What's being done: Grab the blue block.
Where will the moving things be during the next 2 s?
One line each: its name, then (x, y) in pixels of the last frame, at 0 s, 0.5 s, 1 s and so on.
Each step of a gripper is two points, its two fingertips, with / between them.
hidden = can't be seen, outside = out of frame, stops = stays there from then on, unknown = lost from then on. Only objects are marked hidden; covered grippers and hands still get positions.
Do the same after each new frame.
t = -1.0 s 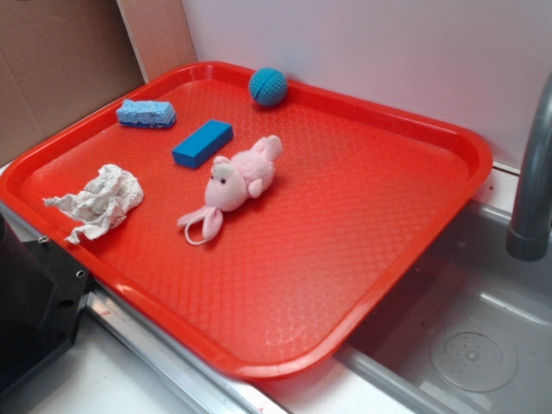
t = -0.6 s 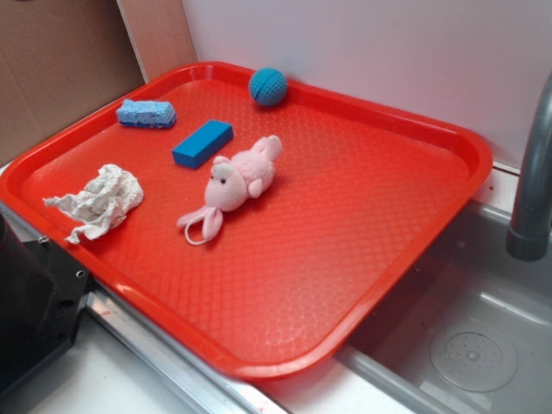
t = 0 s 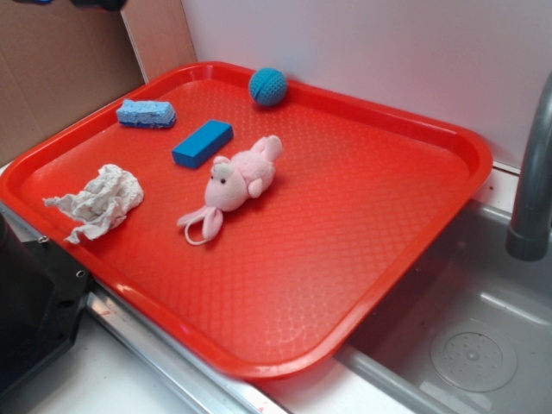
robot's right gripper: (54, 5)/(109, 11) (125, 43)/(182, 46) (155, 91)/(209, 95) (168, 128)/(218, 132) (173, 145)/(220, 150)

